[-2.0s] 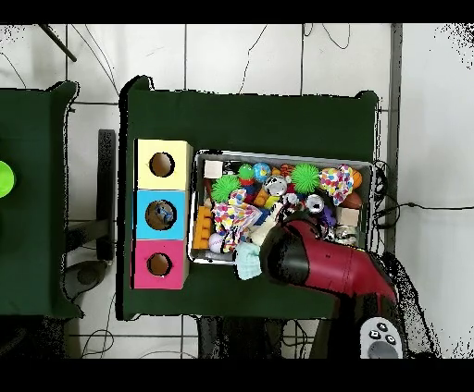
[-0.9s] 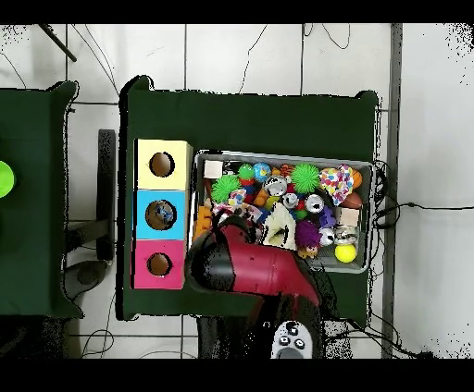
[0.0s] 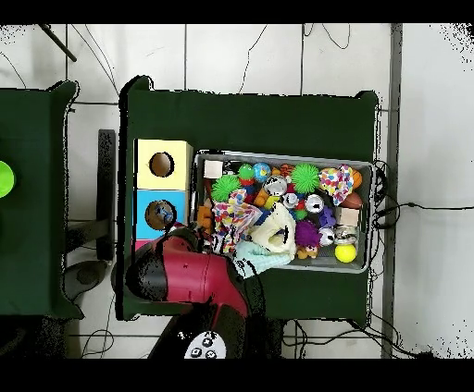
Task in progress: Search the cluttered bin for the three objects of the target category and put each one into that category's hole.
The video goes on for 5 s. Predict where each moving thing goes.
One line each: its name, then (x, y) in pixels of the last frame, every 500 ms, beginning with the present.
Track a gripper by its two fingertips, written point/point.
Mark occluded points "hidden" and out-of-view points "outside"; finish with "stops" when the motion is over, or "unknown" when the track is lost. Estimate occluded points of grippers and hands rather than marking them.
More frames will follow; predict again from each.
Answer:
gripper: (203, 225)/(206, 226) (205, 226)/(208, 227) (198, 227)/(201, 229) (188, 221)/(190, 222) (181, 211)/(183, 212) (175, 206)/(178, 207) (172, 203)/(185, 210) (180, 201)/(193, 209) (197, 194)/(210, 203) (231, 176)/(243, 187) (256, 178)/(268, 188)

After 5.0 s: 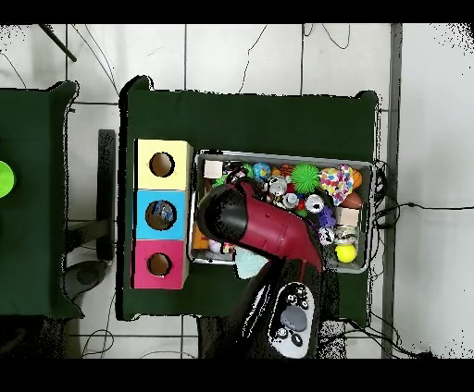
mint green cloth: (261, 257) (261, 257) hidden hidden hidden hidden (267, 262) (269, 261) (270, 261) (271, 258) (274, 255)
polka-dot cloth: (235, 220) (235, 221) (232, 224) (233, 225) hidden hidden (287, 227) (304, 232) (306, 232) (310, 234) (313, 234)
cream cloth: hidden (275, 232) (275, 232) (275, 232) (275, 232) (280, 231) (303, 227) (319, 235) (320, 236) (325, 238) (327, 238)
gripper: (255, 174)/(267, 184) (248, 194)/(259, 202) (243, 223)/(254, 230) (251, 228)/(263, 235) (268, 234)/(271, 236) (278, 239)/(278, 239) (300, 238)/(300, 238) (332, 244)/(332, 244) (331, 242)/(331, 242) (342, 244)/(342, 244) (351, 243)/(351, 243)

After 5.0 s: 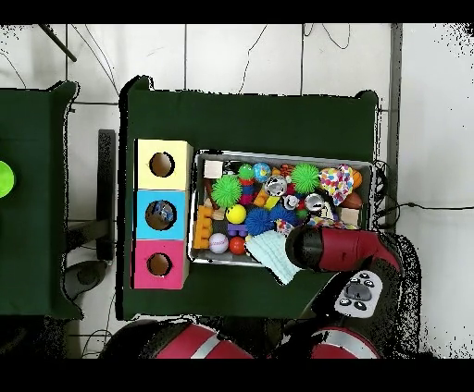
polka-dot cloth: (313, 234) (315, 233) (317, 229) (318, 226) (318, 223) (318, 223) (318, 223) (318, 223) (316, 228) (306, 238) (295, 246)
gripper: (351, 243)/(351, 243) (351, 239)/(351, 239) (364, 230)/(364, 230) (363, 218)/(368, 220) (352, 206)/(366, 212) (336, 197)/(350, 205) (321, 187)/(335, 195) (300, 206)/(313, 215) (286, 232)/(298, 241) (276, 242)/(288, 249) (275, 248)/(282, 252)

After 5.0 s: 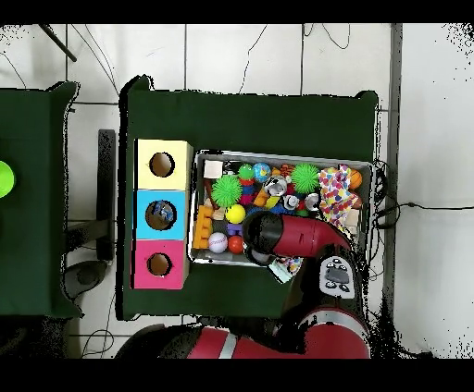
mint green cloth: (274, 256) (271, 256) (266, 252) hidden hidden hidden (218, 209) stops
polka-dot cloth: (295, 246) (289, 246) (277, 234) (264, 220) (249, 209) (239, 201) (245, 197) (250, 195) stops
gripper: (275, 248)/(282, 252) (278, 249)/(278, 249) (271, 243)/(271, 243) (258, 228)/(258, 228) (234, 213)/(234, 213) (222, 209)/(222, 209) (209, 201)/(221, 209) (217, 204)/(229, 213) (252, 210)/(264, 220) (283, 218)/(295, 228) (290, 224)/(301, 233)

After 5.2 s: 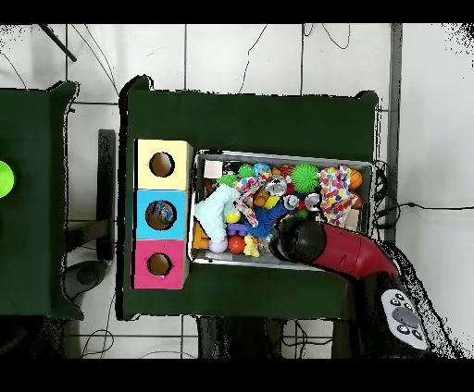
gripper: (290, 223)/(302, 232) (289, 223)/(300, 232) (279, 228)/(290, 237) (267, 231)/(278, 239) (258, 238)/(269, 245) (260, 250)/(272, 256) (270, 255)/(282, 262) (287, 235)/(299, 243) (287, 233)/(299, 241) (281, 233)/(292, 241) (275, 232)/(286, 239)

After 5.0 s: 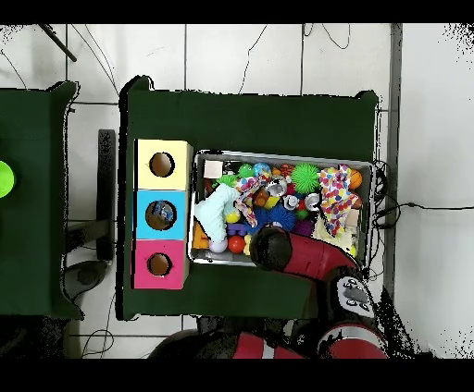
gripper: (275, 232)/(286, 239) (273, 232)/(284, 239) (268, 233)/(279, 241) (269, 246)/(273, 248) (271, 247)/(271, 247) (277, 233)/(277, 233) (289, 216)/(289, 216) (293, 219)/(293, 219) (272, 234)/(284, 243) (260, 255)/(272, 264) (254, 260)/(265, 268)

